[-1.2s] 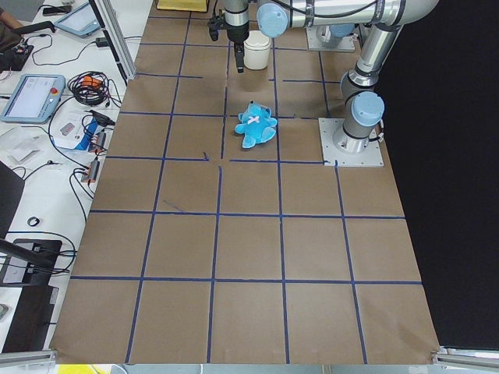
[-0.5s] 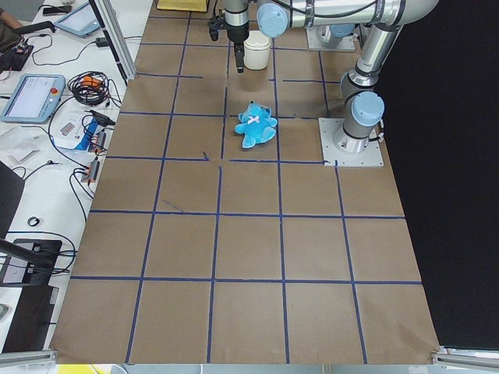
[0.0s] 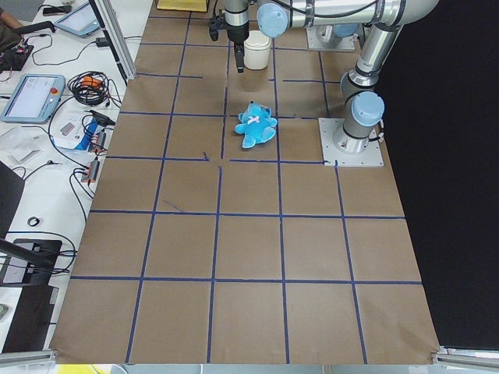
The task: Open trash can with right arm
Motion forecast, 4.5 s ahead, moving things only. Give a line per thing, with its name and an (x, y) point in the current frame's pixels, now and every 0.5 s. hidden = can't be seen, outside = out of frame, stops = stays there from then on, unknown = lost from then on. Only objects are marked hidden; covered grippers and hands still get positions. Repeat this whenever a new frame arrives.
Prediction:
white trash can lid: (257, 38) (257, 38) (257, 38) (257, 38) (257, 38) (257, 38) (257, 38) (257, 36) (257, 31) (257, 26)

